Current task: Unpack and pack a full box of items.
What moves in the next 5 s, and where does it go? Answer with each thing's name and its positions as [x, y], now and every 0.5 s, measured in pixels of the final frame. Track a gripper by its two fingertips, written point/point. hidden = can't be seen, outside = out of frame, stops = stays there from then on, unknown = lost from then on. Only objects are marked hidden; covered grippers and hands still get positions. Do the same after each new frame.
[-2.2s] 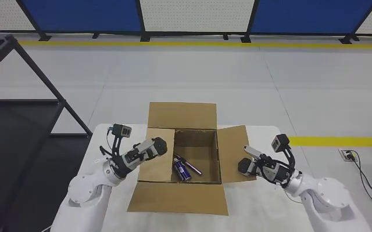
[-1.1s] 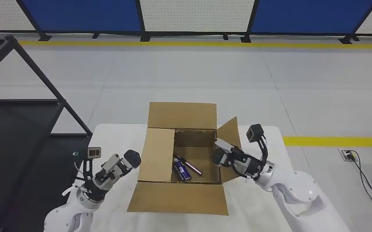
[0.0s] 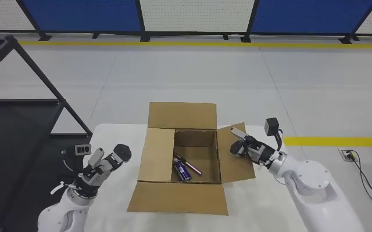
robot's left gripper: [128, 147]/[99, 150] [133, 146]/[105, 147] [139, 145]/[113, 146] [138, 144]/[112, 145] [125, 142]/[91, 146] [116, 142]/[78, 147] [112, 136]/[78, 135] [103, 137]/[67, 137] [109, 140]/[74, 139] [106, 139]/[70, 138] [79, 147]/[35, 153]
robot's right gripper: [232, 128]/[233, 146] [239, 129]/[241, 149] [238, 137]/[243, 156] [236, 134]/[239, 151] [209, 135]/[221, 145] [205, 133]/[218, 143] [160, 150]/[184, 152] [155, 151]/[180, 157] [150, 145]/[169, 156] [137, 142]/[155, 149] [108, 148]/[133, 148]

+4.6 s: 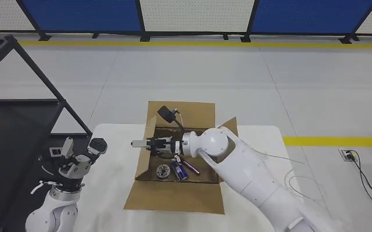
robot's left gripper: [103, 140]/[67, 139] [72, 149]/[25, 157] [70, 151]/[22, 159] [79, 156]/[35, 153] [96, 164]/[62, 154] [104, 164]/[77, 151] [105, 164]/[80, 150] [108, 158]/[84, 144] [109, 160]/[87, 145] [112, 161]/[91, 145] [111, 161]/[90, 146]
robot's right gripper: [132, 143]/[151, 148] [103, 149]/[129, 149] [100, 151]/[128, 151] [95, 158]/[125, 159] [96, 155]/[126, 158] [102, 144]/[130, 147] [128, 146]/[160, 146] [139, 146]/[172, 153] [154, 153]/[188, 152] [166, 163]/[198, 154] [166, 167]/[198, 157]

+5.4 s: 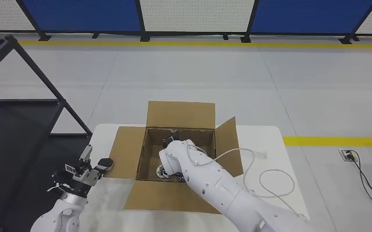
blue spray can: [180, 169] [180, 169] hidden hidden hidden [176, 150] [176, 149] [179, 157] [180, 162] [179, 157] [221, 164]
robot's left gripper: [109, 161]/[88, 145] [109, 161]/[87, 146] [107, 161]/[84, 146] [106, 162]/[82, 148] [106, 162]/[82, 148] [109, 162]/[86, 148] [111, 160]/[89, 146] [113, 160]/[93, 145] [114, 160]/[94, 145] [112, 156]/[86, 143] [103, 147]/[57, 139]
robot's right gripper: [170, 172]/[200, 158] [171, 174]/[194, 161] [174, 173]/[188, 165] [175, 174]/[189, 166] [177, 169]/[185, 166] [173, 159]/[180, 156] [174, 152]/[181, 150] [173, 158]/[180, 154] [179, 167]/[186, 162] [174, 163]/[181, 157] [212, 171]/[218, 164]

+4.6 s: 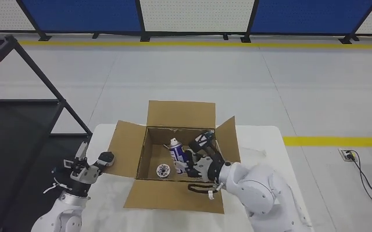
blue spray can: [178, 156] [231, 166] [248, 171] [270, 173] [263, 179] [256, 183] [250, 185] [248, 186] [246, 186] [244, 186] [239, 186]
robot's left gripper: [111, 154]/[82, 143] [102, 146]/[54, 138] [98, 144]/[44, 137] [90, 142]/[33, 136] [93, 144]/[37, 137] stops
robot's right gripper: [176, 162]/[183, 156] [227, 174]/[233, 167] [245, 177]/[250, 171] [267, 176]/[273, 176] [260, 182]/[267, 183] [253, 186]/[261, 186] [247, 188]/[255, 188] [245, 188]/[253, 188] [240, 188]/[262, 189] [237, 186]/[268, 188] [237, 186]/[268, 187]

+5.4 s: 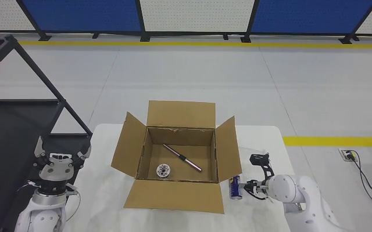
blue spray can: [235, 186] [230, 186] [222, 186] [224, 186] [224, 186] [224, 186] [224, 186] hidden hidden hidden hidden
robot's left gripper: [93, 144]/[37, 137] [93, 144]/[37, 137] [93, 144]/[37, 137] [93, 144]/[37, 137] [80, 142]/[18, 138] [81, 143]/[21, 139] [92, 148]/[40, 139] [82, 150]/[24, 146] [82, 151]/[24, 146] [84, 150]/[27, 144] [83, 152]/[23, 147]
robot's right gripper: [237, 185]/[268, 187] [238, 185]/[268, 187] [237, 185]/[267, 186] [237, 182]/[266, 184] [237, 164]/[268, 164] [237, 164]/[269, 163] [202, 163]/[237, 139] [167, 155]/[199, 131] [159, 161]/[188, 139] [161, 162]/[189, 143] [168, 163]/[193, 145]

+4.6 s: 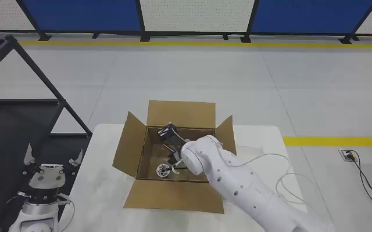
robot's left gripper: [84, 150]/[26, 145] [83, 152]/[24, 148] [84, 152]/[25, 148] [85, 153]/[25, 148] [82, 154]/[22, 150] [81, 153]/[21, 150] [79, 153]/[18, 150] [80, 153]/[19, 150] [82, 152]/[22, 148] [83, 152]/[23, 148] [84, 152]/[25, 148]
robot's right gripper: [162, 163]/[189, 144] [169, 162]/[194, 145] [169, 162]/[195, 146] [170, 165]/[194, 148] [177, 161]/[188, 153] [178, 162]/[188, 155] [179, 163]/[189, 157] [185, 164]/[189, 161] [187, 161]/[188, 161] [190, 162]/[191, 161] [184, 167]/[197, 154]

